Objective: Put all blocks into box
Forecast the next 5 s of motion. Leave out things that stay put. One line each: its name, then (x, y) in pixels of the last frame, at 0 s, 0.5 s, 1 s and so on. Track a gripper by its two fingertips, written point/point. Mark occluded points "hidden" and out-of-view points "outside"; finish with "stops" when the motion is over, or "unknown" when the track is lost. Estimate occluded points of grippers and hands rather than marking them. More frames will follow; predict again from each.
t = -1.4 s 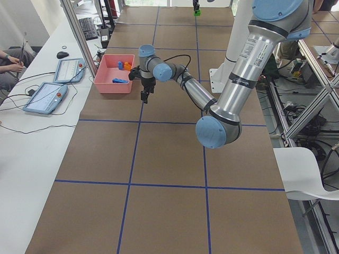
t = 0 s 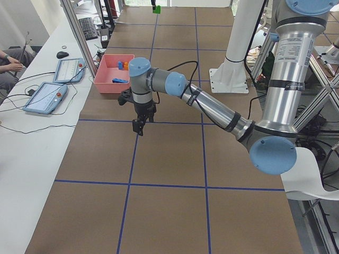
green block: (157, 10) (148, 19) (140, 28) (133, 42) (127, 58) (121, 74) (121, 75) stops
robot's left gripper: (142, 138)/(151, 126) (149, 153)/(156, 137) (151, 153)/(158, 136) (151, 153)/(158, 136) (151, 153)/(158, 137) (153, 155)/(159, 139) (153, 158)/(159, 141) (154, 164)/(161, 146) (161, 175)/(167, 158) (163, 178)/(169, 159) (170, 182)/(174, 163)
robot's right gripper: (154, 11)/(155, 9) (145, 20)/(146, 19) (133, 33)/(134, 30) (121, 44)/(123, 41) (116, 57)/(118, 55) (116, 63)/(120, 60) (117, 63)/(123, 56) (123, 47)/(128, 41) (134, 28)/(136, 22) (154, 11)/(154, 6) (171, 3)/outside

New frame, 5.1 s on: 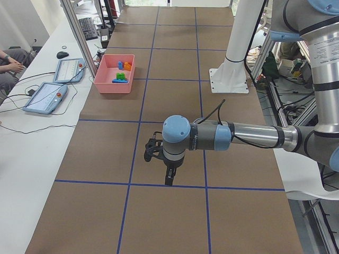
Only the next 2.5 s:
robot's right gripper: (173, 3)/outside (181, 5)/(180, 1) stops

